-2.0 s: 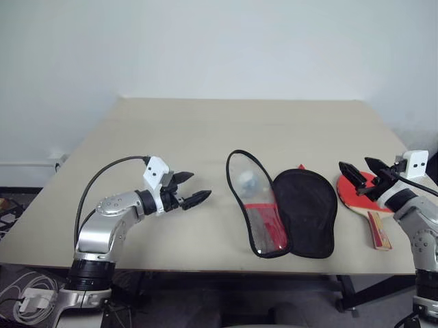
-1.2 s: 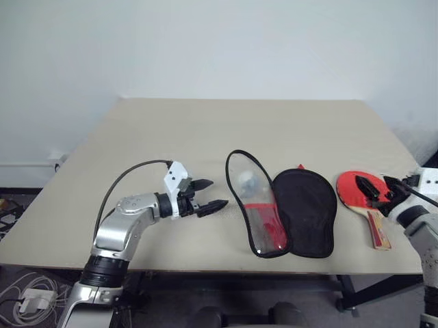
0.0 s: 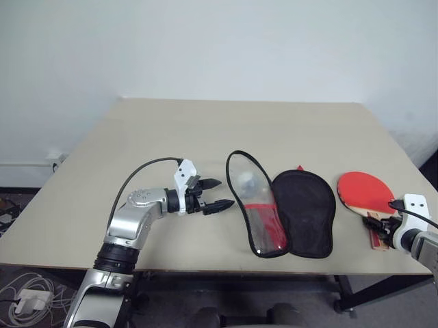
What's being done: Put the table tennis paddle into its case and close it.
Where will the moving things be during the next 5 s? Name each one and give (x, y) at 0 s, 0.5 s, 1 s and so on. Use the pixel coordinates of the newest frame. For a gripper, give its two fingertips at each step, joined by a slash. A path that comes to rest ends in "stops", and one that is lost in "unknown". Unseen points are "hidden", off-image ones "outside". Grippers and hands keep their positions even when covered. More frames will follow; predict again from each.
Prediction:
red table tennis paddle: (368, 202) (348, 188) (328, 175) (313, 195) (307, 204) (307, 204) (307, 204) (307, 204) (308, 204) (309, 204) (311, 204)
red and black paddle case: (283, 208) (283, 209) (283, 210) (283, 210) (283, 210) (283, 210) (289, 209) (305, 211) (309, 212) (311, 213) (315, 213)
left gripper: (235, 202)/(222, 182) (237, 202)/(225, 183) (239, 203)/(228, 184) (241, 200)/(230, 181) (244, 200)/(232, 180) (244, 201)/(233, 181) (261, 217)/(250, 193) (301, 221)/(289, 197) (305, 224)/(292, 207) (308, 232)/(296, 224) (305, 235)/(298, 230)
right gripper: (363, 219)/(381, 219) (344, 206)/(359, 205) (326, 194)/(337, 192) (309, 214)/(321, 212) (304, 224)/(317, 221) (300, 213)/(319, 216) (345, 154)/(363, 160) (360, 138)/(379, 149) (353, 146)/(375, 157) (344, 154)/(368, 164) (348, 157)/(372, 167)

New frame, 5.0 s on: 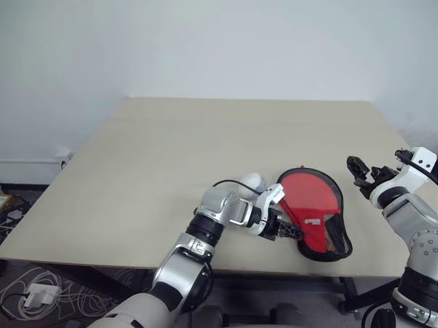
red table tennis paddle: (311, 204) (311, 204) (311, 204) (311, 204) (311, 204) (311, 204) (311, 204) (304, 218) (299, 230) stops
red and black paddle case: (315, 213) (313, 213) (313, 213) (313, 213) (313, 213) (314, 213) (315, 213) (305, 229) (300, 241) stops
left gripper: (305, 235)/(298, 230) (300, 231)/(294, 230) (302, 229)/(295, 228) (307, 223)/(291, 230) (310, 227)/(294, 236) (307, 230)/(296, 235) (301, 232)/(297, 233) (285, 247)/(281, 248) (278, 261)/(273, 262) (283, 263)/(277, 264) (282, 252)/(273, 253)
right gripper: (348, 157)/(372, 167) (350, 159)/(374, 169) (350, 161)/(374, 172) (348, 162)/(373, 172) (347, 163)/(373, 172) (346, 164)/(371, 174) (346, 166)/(370, 177) (345, 168)/(367, 179) (342, 169)/(365, 180) (338, 169)/(361, 180) (335, 169)/(358, 178)

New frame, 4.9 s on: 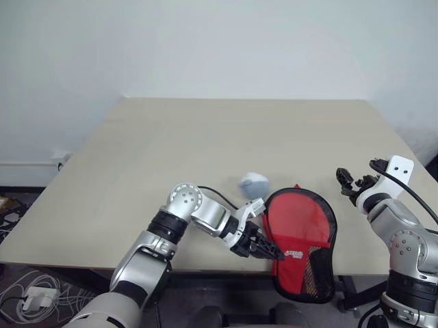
blue and white plush zipper charm: (255, 187) (253, 187) (254, 187) (252, 186) (255, 185) (256, 176) (276, 167) (288, 171) (294, 186) (286, 178) (293, 191)
left gripper: (285, 257)/(276, 258) (270, 226)/(261, 225) (258, 184)/(243, 171) (262, 188)/(249, 175) (264, 195)/(253, 182) (262, 182)/(256, 176) (281, 174)/(276, 168) (292, 178)/(286, 172) (300, 194)/(292, 183) (296, 180)/(283, 166) (293, 180)/(281, 165)
right gripper: (337, 169)/(361, 179) (317, 177)/(341, 181) (277, 206)/(296, 203) (284, 206)/(292, 203) (280, 208)/(287, 206) (278, 209)/(285, 207) (277, 211)/(286, 208) (278, 212)/(286, 208) (279, 217)/(288, 213) (279, 224)/(288, 218) (279, 223)/(295, 214)

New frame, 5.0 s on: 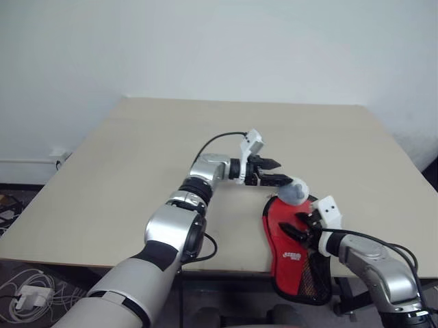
red table tennis paddle: (298, 235) (300, 235) (302, 234) (302, 234) (303, 234) (303, 234) (305, 235) (310, 237) stops
red and black paddle case: (299, 247) (302, 247) (303, 247) (303, 247) (304, 246) (305, 246) (307, 247) (311, 250) stops
blue and white plush zipper charm: (293, 191) (292, 191) (290, 194) (297, 193) (315, 188) (332, 182) (367, 209) (379, 253) (372, 290) (370, 269) (368, 263)
left gripper: (293, 180)/(281, 165) (280, 217)/(274, 192) (286, 238)/(282, 210) (295, 244)/(290, 214) (298, 243)/(293, 214) (301, 242)/(295, 214) (303, 242)/(297, 214) (307, 245)/(300, 216) (309, 247)/(303, 218) (309, 246)/(302, 218) (307, 244)/(300, 216)
right gripper: (279, 223)/(295, 214) (290, 196)/(306, 190) (290, 193)/(305, 188) (295, 198)/(306, 192) (317, 194)/(323, 188) (338, 189)/(340, 184) (377, 215)/(379, 210) (390, 263)/(393, 256) (380, 304)/(386, 295) (379, 279)/(384, 271) (372, 275)/(387, 258)

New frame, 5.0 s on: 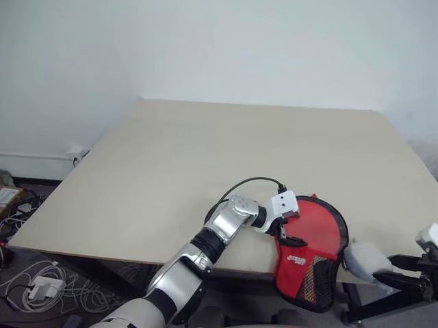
red table tennis paddle: (309, 238) (309, 238) (309, 238) (310, 239) (311, 241) (309, 241) (311, 241) (309, 242) (306, 244) stops
red and black paddle case: (309, 252) (309, 252) (309, 252) (310, 253) (310, 255) (309, 256) (309, 256) (307, 257) (305, 259) (303, 260) (301, 261)
blue and white plush zipper charm: (368, 263) (368, 262) (370, 264) (367, 285) (362, 306) (365, 303) (356, 298) (358, 303) (360, 308) (347, 313) (339, 319)
left gripper: (307, 244)/(300, 216) (307, 243)/(300, 215) (307, 243)/(300, 216) (307, 244)/(300, 216) (308, 245)/(300, 217) (306, 245)/(298, 217) (315, 249)/(314, 221) (311, 253)/(315, 225) (307, 257)/(315, 229) (304, 258)/(314, 230) (301, 258)/(312, 230)
right gripper: (372, 275)/(387, 258) (363, 250)/(373, 236) (358, 262)/(369, 245) (358, 288)/(367, 272) (357, 315)/(363, 299) (359, 307)/(367, 291) (349, 298)/(358, 284) (352, 308)/(361, 293) (356, 317)/(364, 302) (346, 324)/(350, 309) (339, 327)/(341, 316)

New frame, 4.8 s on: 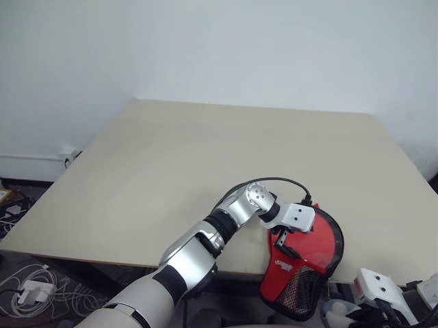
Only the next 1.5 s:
blue and white plush zipper charm: (344, 318) (331, 322) (322, 319) (318, 304)
left gripper: (302, 258)/(312, 230) (301, 258)/(311, 231) (291, 255)/(301, 228) (269, 245)/(277, 219)
right gripper: (344, 327)/(346, 315) (332, 327)/(335, 318) (322, 296)/(328, 288) (316, 214)/(328, 206)

